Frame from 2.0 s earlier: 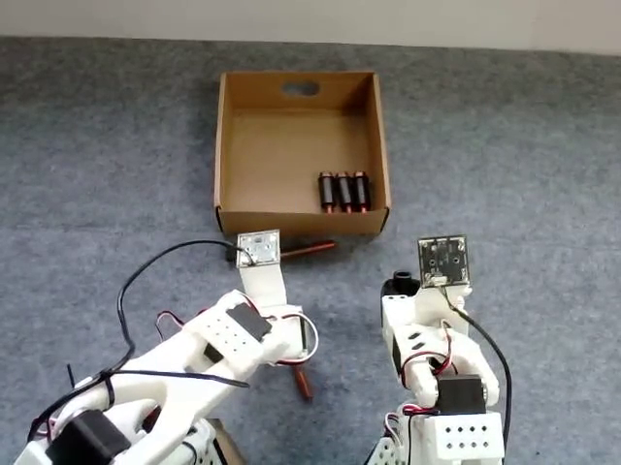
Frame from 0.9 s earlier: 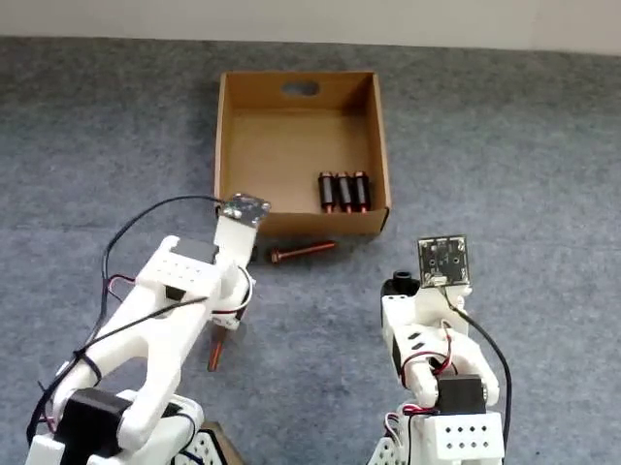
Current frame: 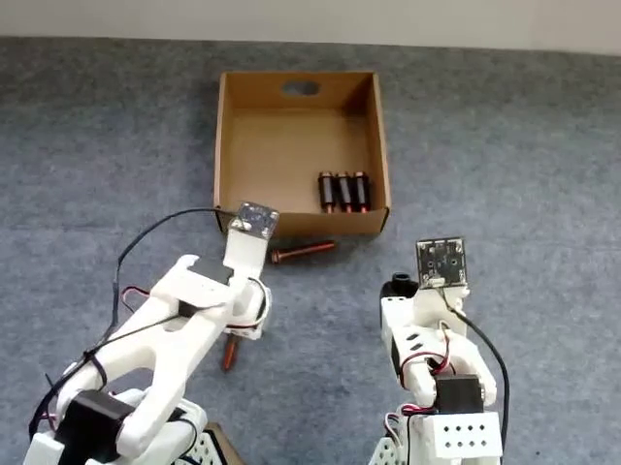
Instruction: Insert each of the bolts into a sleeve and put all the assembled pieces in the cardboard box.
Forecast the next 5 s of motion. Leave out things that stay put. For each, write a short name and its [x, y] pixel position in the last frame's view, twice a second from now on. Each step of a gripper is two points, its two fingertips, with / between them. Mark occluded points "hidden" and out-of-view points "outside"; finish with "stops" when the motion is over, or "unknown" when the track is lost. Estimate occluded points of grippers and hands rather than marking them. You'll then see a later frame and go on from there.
copper bolt: [235, 338] [235, 325] [228, 274] [222, 222] [234, 197] [270, 200] [293, 200] [304, 219] [311, 226] [321, 208] [316, 214]
black sleeve: [401, 285] [401, 286] [369, 263] [337, 240] [318, 225] [319, 223] [317, 224] [312, 228] stops
left gripper: [233, 314]/[248, 319] [236, 299]/[250, 304] [223, 255]/[242, 257] [210, 211]/[234, 210] [219, 189]/[247, 187] [256, 192]/[287, 192] [281, 191]/[310, 193] [292, 209]/[319, 215] [300, 215]/[325, 223] [310, 199]/[334, 206] [304, 208]/[327, 215]
right gripper: [389, 285]/[413, 284] [389, 286]/[413, 285] [356, 262]/[381, 260] [322, 239]/[349, 236] [302, 224]/[330, 219] [303, 223]/[331, 216] [302, 225]/[330, 217] [298, 230]/[325, 220] [297, 231]/[325, 221] [301, 227]/[330, 218] [298, 230]/[326, 222]

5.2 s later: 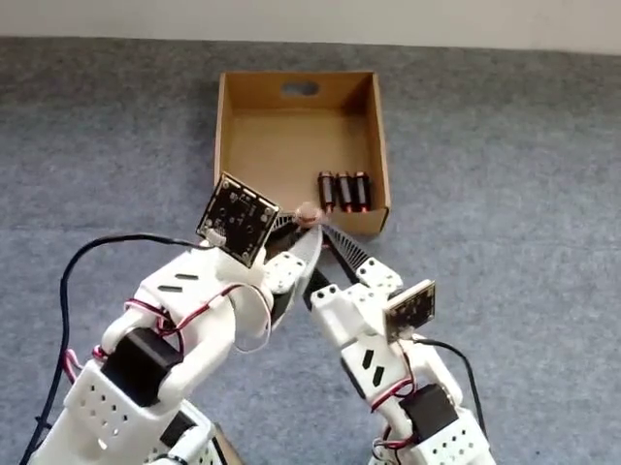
copper bolt: [309, 223] [310, 235] [310, 237] [310, 238] [326, 258] [355, 230] [331, 208] [326, 194] [328, 175] [320, 180] [303, 189]
black sleeve: [309, 232] [309, 238] [309, 240] [310, 241] [326, 261] [355, 234] [331, 208] [326, 193] [328, 173] [320, 178] [303, 187]
left gripper: [297, 218]/[319, 226] [294, 234]/[320, 249] [208, 232]/[228, 238] [121, 231]/[135, 227] [107, 288]/[121, 287] [131, 312]/[144, 312] [131, 318]/[145, 318] [138, 306]/[152, 306] [144, 308]/[157, 309] stops
right gripper: [295, 233]/[322, 226] [295, 237]/[323, 228] [295, 239]/[324, 230] [295, 241]/[324, 232] [312, 259]/[340, 254] [340, 231]/[371, 225] [318, 212]/[345, 204] [314, 195]/[337, 189] [317, 175]/[339, 173] [311, 177]/[331, 178] [293, 186]/[314, 186]

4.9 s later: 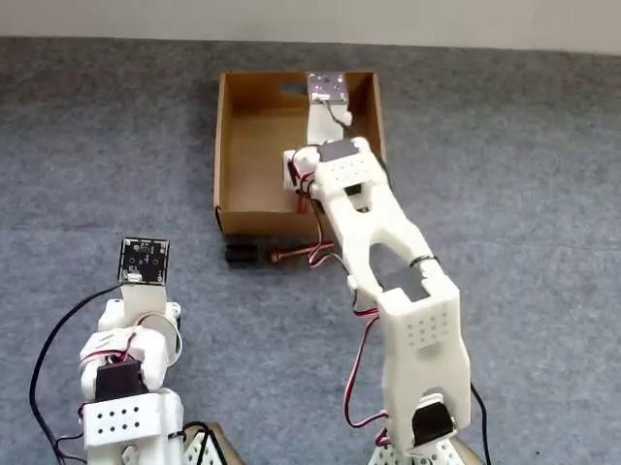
left gripper: [144, 308]/[157, 309] [144, 308]/[157, 309] [144, 308]/[157, 309] [144, 308]/[157, 309] [142, 308]/[156, 309] [135, 310]/[149, 311] [130, 312]/[144, 312] stops
right gripper: [293, 185]/[313, 185] [295, 189]/[315, 189] [295, 191]/[317, 191] [295, 186]/[323, 187] [305, 171]/[334, 171] [274, 221]/[303, 216] [237, 271]/[266, 264] [226, 272]/[254, 265] [220, 264]/[253, 256] [218, 259]/[256, 249] [225, 256]/[255, 248]

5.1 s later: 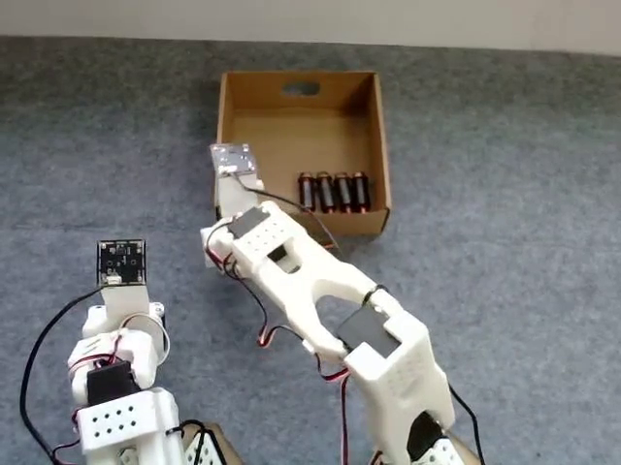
right gripper: [227, 256]/[254, 248] [228, 276]/[250, 265] [300, 316]/[317, 300] [378, 338]/[396, 323] [388, 336]/[401, 317] [404, 346]/[405, 325] [406, 346]/[406, 323] [394, 339]/[404, 320] [387, 329]/[405, 314] [387, 318]/[406, 304] [387, 306]/[408, 294]

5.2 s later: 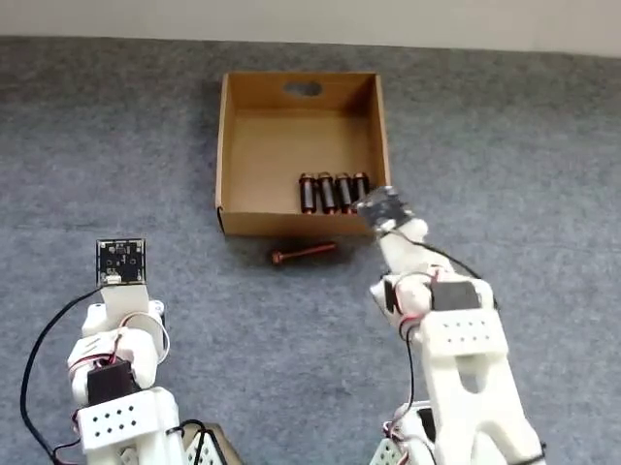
copper bolt: [304, 252] [304, 252] [304, 252] [304, 252] [304, 252] [303, 252] [302, 250] [253, 288] stops
black sleeve: hidden [407, 251] [409, 264] [405, 264] [405, 264] [405, 264] [405, 264] [404, 266] [404, 266] [403, 266] [398, 267]
left gripper: [130, 312]/[144, 312] [124, 307]/[139, 307] [144, 281]/[160, 282] [221, 262]/[245, 263] [256, 254]/[282, 256] [266, 252]/[290, 252] [269, 255]/[287, 255] [234, 265]/[258, 261] [229, 271]/[261, 263] [236, 275]/[264, 268] [241, 266]/[257, 263]
right gripper: [387, 301]/[408, 290] [393, 252]/[420, 250] [396, 263]/[423, 263] [391, 264]/[418, 264] [391, 264]/[418, 264] [391, 264]/[418, 264] [391, 264]/[418, 264] [390, 265]/[417, 265] [390, 265]/[417, 265] [390, 265]/[417, 265] [385, 266]/[412, 266]

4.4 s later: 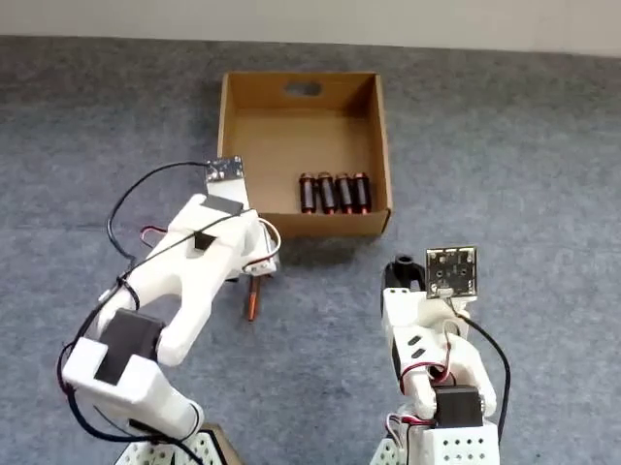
copper bolt: [254, 288] [252, 289] [244, 270] [292, 220] [321, 181] [352, 175] [354, 175] [332, 169] [333, 176] [339, 181] [340, 186]
black sleeve: [404, 266] [403, 266] [380, 269] [347, 264] [342, 244] hidden hidden [344, 227] [344, 227] hidden hidden
left gripper: [234, 276]/[266, 268] [243, 270]/[259, 267] [233, 248]/[249, 246] [283, 202]/[302, 202] [313, 170]/[335, 173] [344, 162]/[368, 170] [344, 164]/[370, 171] [320, 159]/[346, 164] [322, 165]/[347, 171] [329, 173]/[355, 177] [329, 177]/[354, 183]
right gripper: [390, 265]/[417, 265] [389, 265]/[416, 265] [368, 270]/[394, 266] [334, 267]/[361, 259] [328, 241]/[357, 235] [329, 232]/[358, 225] [330, 228]/[357, 221] stops

